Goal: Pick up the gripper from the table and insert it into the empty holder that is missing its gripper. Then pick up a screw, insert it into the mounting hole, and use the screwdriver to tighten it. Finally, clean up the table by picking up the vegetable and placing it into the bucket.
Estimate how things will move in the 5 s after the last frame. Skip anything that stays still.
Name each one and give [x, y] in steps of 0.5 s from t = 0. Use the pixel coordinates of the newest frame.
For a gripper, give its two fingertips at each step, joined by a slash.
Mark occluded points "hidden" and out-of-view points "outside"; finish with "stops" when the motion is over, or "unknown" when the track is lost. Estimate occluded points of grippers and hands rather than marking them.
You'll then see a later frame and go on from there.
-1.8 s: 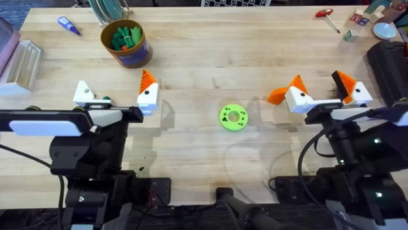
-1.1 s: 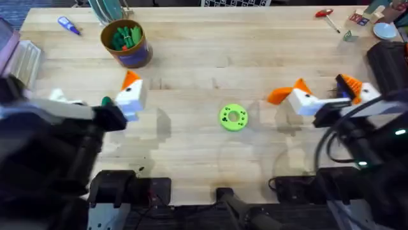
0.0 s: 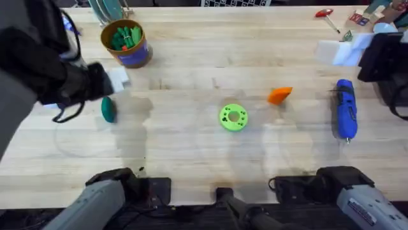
left gripper: [73, 93]/[124, 80] [94, 86]/[142, 83] [137, 33]/[212, 35] [147, 37]/[221, 44] [155, 52]/[221, 73] [156, 75]/[213, 100] [158, 83]/[208, 106] [158, 83]/[209, 106] [162, 85]/[212, 112] [172, 89]/[218, 123] [177, 92]/[221, 130]
right gripper: [323, 51]/[360, 49] [323, 51]/[360, 49] [323, 51]/[360, 49] [323, 51]/[360, 49] [323, 51]/[360, 49] [323, 51]/[360, 49] [323, 51]/[360, 49] [323, 51]/[360, 49] [313, 60]/[348, 54] [288, 86]/[317, 71] [273, 104]/[296, 85]

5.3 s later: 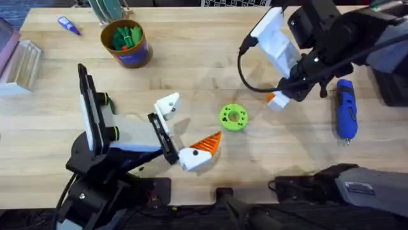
orange gripper finger: [279, 95] [279, 94] [289, 75] [255, 85] [222, 96] [188, 107] [189, 105] [190, 103] [185, 102] [176, 102] [171, 100]
left gripper: [178, 93]/[221, 131] [178, 93]/[221, 131] [178, 93]/[221, 131] [178, 93]/[221, 131] [177, 93]/[221, 131] [177, 93]/[221, 130] [177, 93]/[221, 130] [177, 92]/[220, 130] [175, 91]/[219, 126] [171, 89]/[216, 121] [177, 89]/[213, 116]
right gripper: [274, 103]/[295, 85] [282, 95]/[288, 90] [293, 75]/[298, 70] [262, 83]/[267, 82] [230, 91]/[235, 94] [198, 100]/[203, 106] [200, 99]/[205, 105] [201, 96]/[205, 103] [195, 94]/[200, 101] [185, 95]/[190, 103] [177, 92]/[184, 100]

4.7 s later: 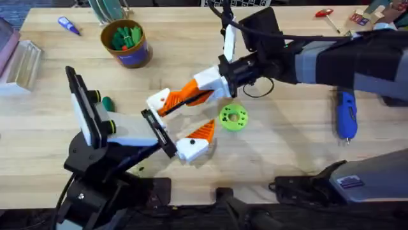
orange gripper finger: [173, 102] [170, 99] [169, 98] [174, 101] [180, 105] stops
left gripper: [168, 88]/[215, 119] [182, 89]/[213, 115] [187, 89]/[212, 113] [194, 94]/[215, 120] [200, 100]/[220, 129] stops
right gripper: [180, 95]/[186, 103] [175, 90]/[182, 99] [173, 89]/[180, 97] [174, 88]/[186, 99] [171, 84]/[184, 95] [201, 61]/[218, 65] [240, 61]/[260, 57] [268, 75]/[290, 67] [267, 100]/[288, 87] [234, 124]/[250, 109] [222, 124]/[234, 112]

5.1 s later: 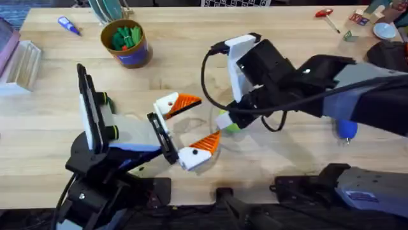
right gripper: [221, 124]/[233, 113] [221, 124]/[232, 114] [222, 123]/[230, 116] [223, 121]/[227, 118] [224, 120]/[226, 118] [227, 110]/[230, 107] [221, 70]/[224, 67] [200, 75]/[204, 73] [177, 95]/[181, 92] [168, 103]/[171, 100] [168, 103]/[171, 101]

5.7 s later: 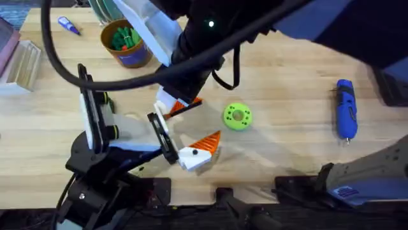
orange gripper finger: [181, 105] [181, 105] [181, 105] [182, 106] [183, 107] [184, 109] [187, 113] [191, 117] stops
small black screw: hidden hidden hidden hidden hidden [172, 107] [175, 112] [177, 117] stops
left gripper: [202, 100]/[221, 130] [202, 100]/[221, 130] [202, 100]/[221, 130] [203, 101]/[220, 129] [203, 102]/[219, 128] [204, 103]/[218, 127] [207, 108]/[215, 122] [209, 112]/[212, 118] stops
right gripper: [168, 104]/[171, 102] [168, 105]/[171, 102] [162, 110]/[178, 98] [185, 110]/[205, 94] [215, 107]/[236, 90] [245, 105]/[268, 87] [272, 90]/[300, 82] [299, 76]/[332, 78] [314, 76]/[348, 82] [321, 87]/[352, 92] [328, 97]/[356, 102]

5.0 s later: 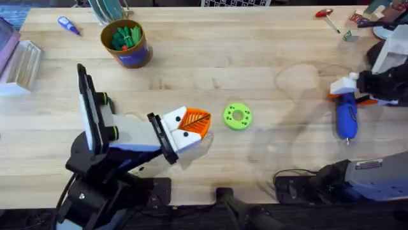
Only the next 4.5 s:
blue electric screwdriver: [346, 110] [342, 109] [350, 65] [296, 40] [221, 34] [187, 44] [171, 51] stops
right gripper: [328, 97]/[356, 102] [333, 95]/[351, 100] [348, 48]/[363, 57] [289, 22]/[303, 20] [209, 14]/[224, 1] [169, 21]/[184, 4] [151, 36]/[167, 15] [150, 39]/[166, 18] [151, 43]/[167, 22] [150, 42]/[166, 22]

